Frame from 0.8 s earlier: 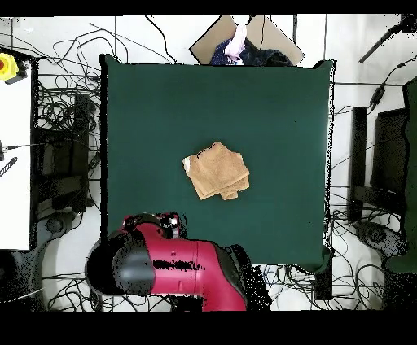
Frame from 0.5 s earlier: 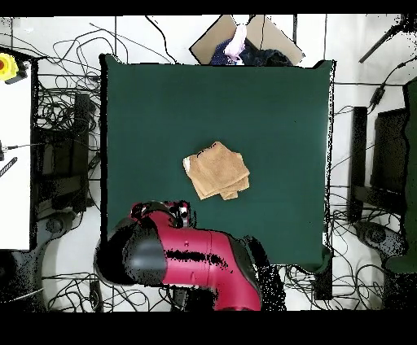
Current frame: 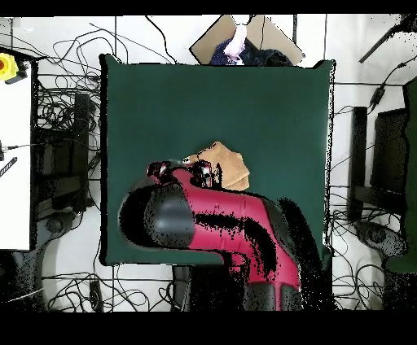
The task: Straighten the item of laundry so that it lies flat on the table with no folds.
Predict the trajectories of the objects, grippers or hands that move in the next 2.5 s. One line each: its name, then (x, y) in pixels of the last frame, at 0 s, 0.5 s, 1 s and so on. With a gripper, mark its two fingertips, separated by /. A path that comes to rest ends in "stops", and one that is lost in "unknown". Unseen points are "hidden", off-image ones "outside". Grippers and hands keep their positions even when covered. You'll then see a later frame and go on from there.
gripper: (180, 166)/(197, 165) (206, 96)/(224, 95) (214, 43)/(232, 41) (208, 56)/(224, 55) (205, 76)/(220, 75) (201, 76)/(216, 74)

